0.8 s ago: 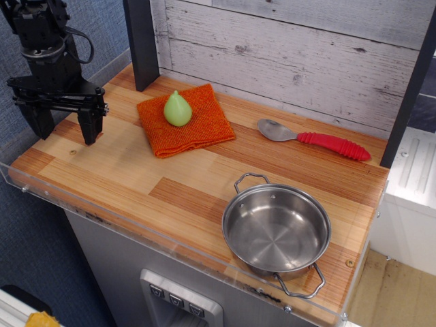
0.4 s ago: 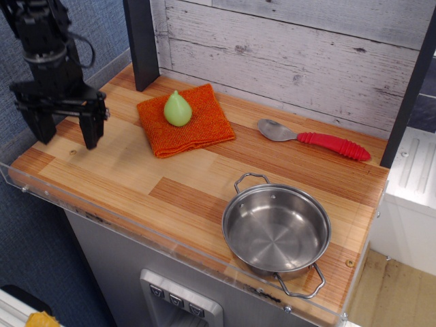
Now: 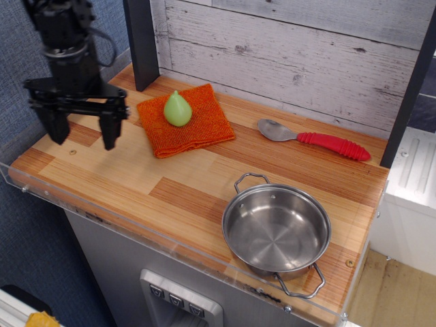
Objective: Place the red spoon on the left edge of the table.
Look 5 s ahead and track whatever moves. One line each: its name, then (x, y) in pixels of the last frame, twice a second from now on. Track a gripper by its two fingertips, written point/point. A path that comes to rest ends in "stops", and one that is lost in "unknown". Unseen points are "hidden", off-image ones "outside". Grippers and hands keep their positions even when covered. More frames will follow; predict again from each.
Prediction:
red-handled spoon: (314, 139) (314, 139) (314, 139) (314, 139) (316, 137) (316, 138) (312, 141) (295, 138) (271, 129) (199, 124) (143, 130)
black robot gripper: (60, 143)/(110, 149) (153, 145)/(202, 138) (245, 148)/(286, 127) (285, 157)/(316, 133) (309, 162)/(337, 137) (317, 164)/(344, 140) (318, 163)/(338, 142) (303, 156)/(319, 139) (278, 148)/(294, 132) (205, 144)/(221, 127) (146, 149)/(166, 133)

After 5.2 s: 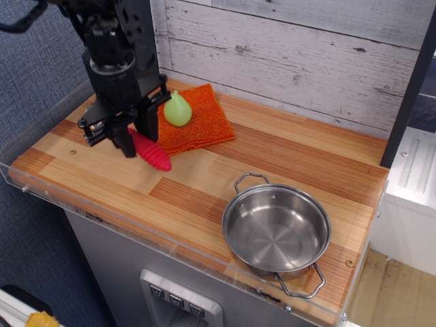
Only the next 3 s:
red-handled spoon: (131, 138) (113, 153) (104, 164) stops
black robot gripper: (131, 157)/(153, 142) (107, 169)/(132, 159) (93, 179)/(123, 170) (86, 180)/(127, 169) (70, 172)/(120, 158) (77, 168)/(130, 165) (83, 164)/(140, 172)

